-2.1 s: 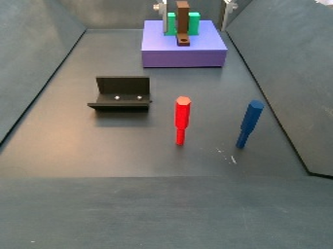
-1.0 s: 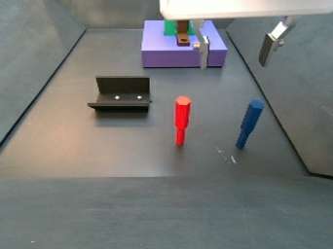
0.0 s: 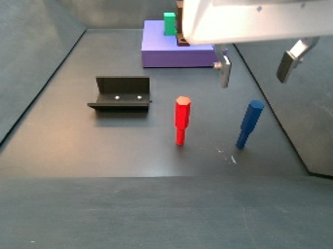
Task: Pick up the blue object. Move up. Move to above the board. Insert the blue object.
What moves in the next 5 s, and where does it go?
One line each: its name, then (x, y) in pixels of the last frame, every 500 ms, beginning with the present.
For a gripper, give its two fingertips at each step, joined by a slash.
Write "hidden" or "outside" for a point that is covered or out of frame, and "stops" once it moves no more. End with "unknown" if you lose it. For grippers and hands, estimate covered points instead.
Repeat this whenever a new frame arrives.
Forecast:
blue peg: (250, 124) (250, 124) (250, 124) (250, 124) (250, 124) (251, 124) (252, 124) (253, 120) (257, 108) (260, 96) hidden
gripper: (222, 83)/(277, 79) (232, 95)/(285, 92) (232, 99)/(285, 95) (230, 106)/(282, 103) (228, 113)/(278, 110) (238, 116)/(268, 114) (240, 116)/(263, 115) (241, 114)/(264, 113) (238, 111)/(260, 110) (246, 86)/(271, 85) outside

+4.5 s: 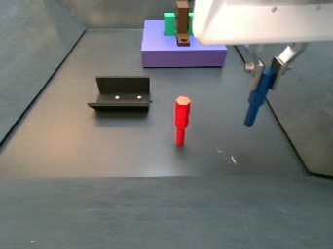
gripper: (246, 86)/(271, 85) outside outside outside outside outside outside outside outside outside outside

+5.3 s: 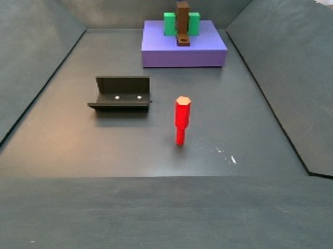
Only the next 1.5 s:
gripper: outside outside outside (173, 4)/(183, 2)

